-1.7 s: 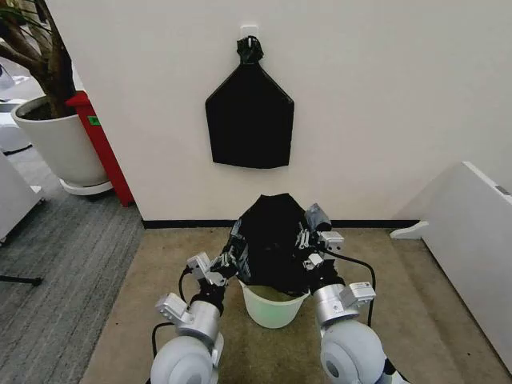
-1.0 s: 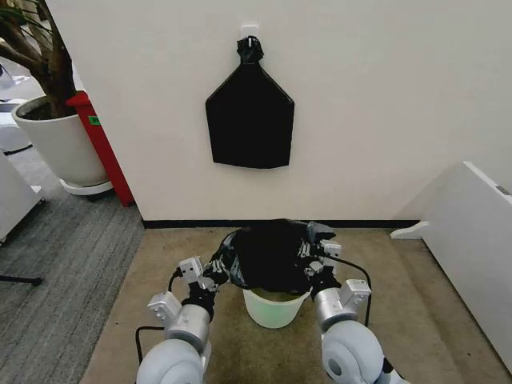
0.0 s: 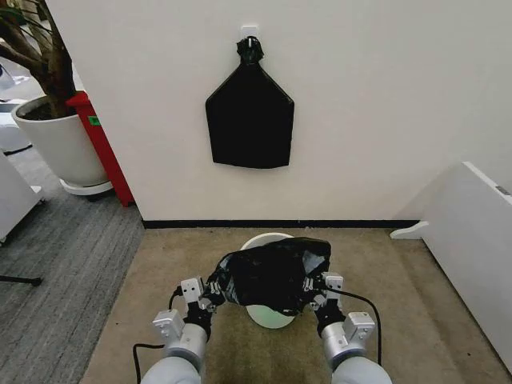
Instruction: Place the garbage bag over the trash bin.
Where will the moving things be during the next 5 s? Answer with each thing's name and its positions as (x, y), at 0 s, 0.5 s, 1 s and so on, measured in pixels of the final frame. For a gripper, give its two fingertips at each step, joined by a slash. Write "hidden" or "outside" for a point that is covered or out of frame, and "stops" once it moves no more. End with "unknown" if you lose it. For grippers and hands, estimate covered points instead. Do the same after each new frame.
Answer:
black garbage bag: (273, 274) (273, 276) (273, 279) (272, 280) (272, 281) (271, 281) (270, 281) (270, 281) (270, 281) (271, 283) (271, 286)
robot's left gripper: (217, 272)/(217, 272) (214, 275)/(214, 275) (215, 276)/(215, 276) (215, 283)/(215, 283) (213, 285)/(214, 285) (213, 284)/(213, 284) (211, 278)/(211, 278) (210, 280)/(210, 280) stops
robot's right gripper: (305, 262)/(304, 262) (305, 272)/(305, 272) (303, 276)/(303, 276) (303, 281)/(303, 281) (306, 285)/(306, 285) (303, 279)/(303, 279) (315, 265)/(315, 265) (313, 281)/(312, 281) (316, 280)/(316, 280) (317, 289)/(317, 289) (314, 293)/(314, 293)

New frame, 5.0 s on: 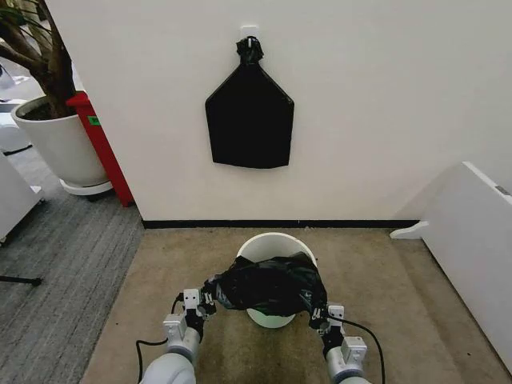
robot's left gripper: (210, 283)/(210, 283) (209, 288)/(210, 288) (208, 281)/(208, 281) (207, 274)/(207, 274) (208, 272)/(214, 272) (201, 269)/(223, 271) (199, 272)/(228, 276) (201, 278)/(231, 282) (205, 281)/(236, 284) (198, 275)/(231, 278) (184, 267)/(218, 267)
robot's right gripper: (314, 293)/(314, 293) (314, 297)/(314, 297) (315, 295)/(315, 295) (314, 293)/(314, 293) (316, 291)/(316, 291) (327, 287)/(312, 287) (333, 291)/(302, 292) (335, 298)/(302, 300) (337, 294)/(302, 297) (336, 252)/(299, 257) (298, 193)/(272, 211)

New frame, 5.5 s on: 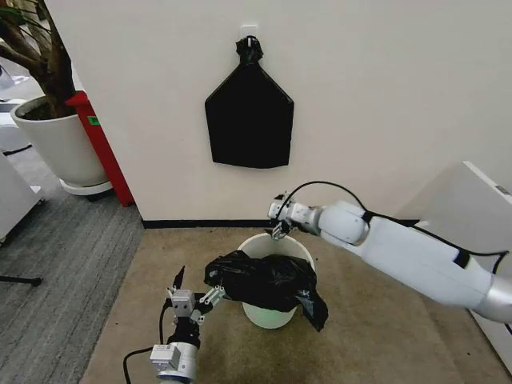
black garbage bag: (267, 283) (267, 283) (266, 285) (265, 286) (267, 286) (272, 285) (280, 283) (285, 285) (289, 283) (291, 279) (293, 273)
white trash bin: (274, 280) (274, 280) (274, 282) (273, 283) (276, 283) (283, 278) (294, 274) (303, 278) (309, 280) (311, 279) (312, 277)
robot's left gripper: (184, 269)/(218, 268) (189, 273)/(222, 272) (194, 274)/(227, 274) (194, 272)/(227, 271) (196, 272)/(229, 272) (199, 271)/(232, 271) (204, 269)/(236, 270) (206, 264)/(238, 265) (209, 263)/(241, 264) stops
robot's right gripper: (274, 201)/(265, 228) (265, 220)/(263, 247) (265, 221)/(265, 243) (268, 244)/(269, 254) (273, 245)/(273, 251) (286, 245)/(285, 248) (307, 253)/(307, 253) (328, 262)/(328, 262) (335, 270)/(335, 270) (339, 273)/(339, 273) (342, 254)/(331, 254)

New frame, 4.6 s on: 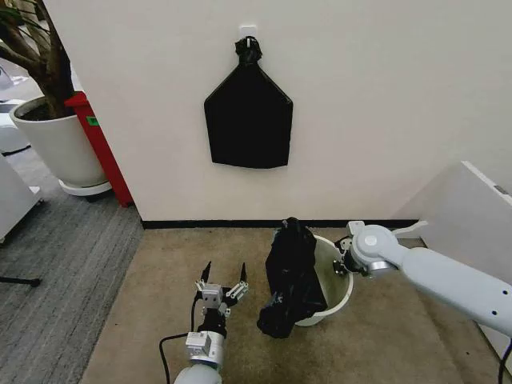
black garbage bag: (291, 278) (294, 271) (294, 271) (294, 271) (294, 271) (294, 271) (294, 271) (294, 271) (293, 272) (291, 276) (280, 268)
white trash bin: (311, 279) (312, 276) (312, 276) (312, 276) (312, 276) (312, 276) (312, 276) (312, 276) (313, 277) (315, 278) (303, 270)
robot's left gripper: (211, 264)/(242, 265) (211, 265)/(242, 266) (208, 250)/(236, 248) (231, 237)/(255, 233) (254, 254)/(279, 251) (261, 258)/(283, 254) (265, 252)/(280, 250) (272, 260)/(288, 259) (274, 268)/(290, 266) (282, 267)/(284, 267) (278, 261)/(278, 261)
robot's right gripper: (338, 273)/(338, 273) (342, 253)/(329, 253) (347, 211)/(319, 215) (312, 184)/(283, 200) (301, 174)/(270, 191) (306, 181)/(275, 199) (304, 192)/(274, 210) (299, 194)/(269, 213) (296, 199)/(267, 219) (292, 202)/(263, 222) (291, 200)/(261, 218)

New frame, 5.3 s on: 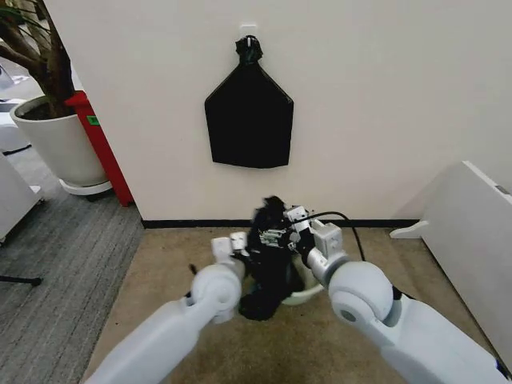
black garbage bag: (270, 258) (230, 242) (234, 237) (236, 234) (235, 236) (232, 235) stops
white trash bin: (290, 261) (250, 238) (255, 235) (257, 233) (256, 235) stops
robot's left gripper: (262, 251)/(262, 251) (211, 232)/(212, 232) (215, 229)/(215, 228) (220, 228)/(221, 228) (218, 229)/(219, 229) (214, 228)/(214, 228) stops
robot's right gripper: (290, 205)/(260, 220) (271, 205)/(240, 219) (250, 211)/(220, 227) (252, 219)/(225, 236) (246, 229)/(227, 243) (242, 228)/(231, 236) (239, 234)/(236, 236) (240, 235)/(228, 243) (244, 234)/(230, 244) (236, 240)/(236, 240) (238, 231)/(238, 231)

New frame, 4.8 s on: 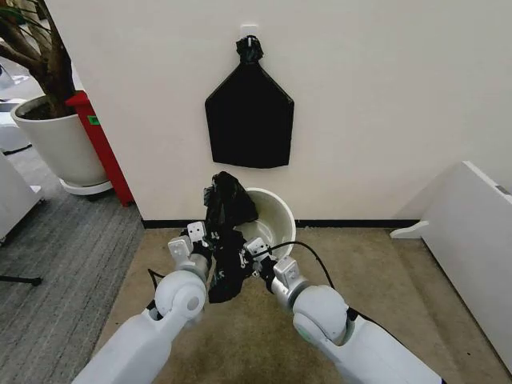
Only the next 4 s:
black garbage bag: (229, 235) (232, 234) (236, 234) (239, 233) (240, 230) (241, 228) (240, 232) (239, 239) (245, 245)
white trash bin: (253, 232) (251, 235) (249, 239) (247, 242) (247, 242) (246, 242) (245, 243) (244, 244) (251, 250)
robot's left gripper: (215, 228)/(215, 228) (214, 232)/(214, 232) (211, 234)/(211, 234) (209, 239)/(210, 239) (207, 239)/(208, 239) (207, 239)/(207, 239) (208, 243)/(208, 243) (207, 242)/(208, 242) (214, 247)/(214, 247)
robot's right gripper: (234, 239)/(234, 239) (246, 219)/(246, 219) (265, 219)/(265, 219) (283, 215)/(283, 215) (294, 221)/(293, 221) (308, 202)/(299, 206) (312, 185)/(287, 202) (303, 213)/(275, 229) (281, 200)/(253, 224)

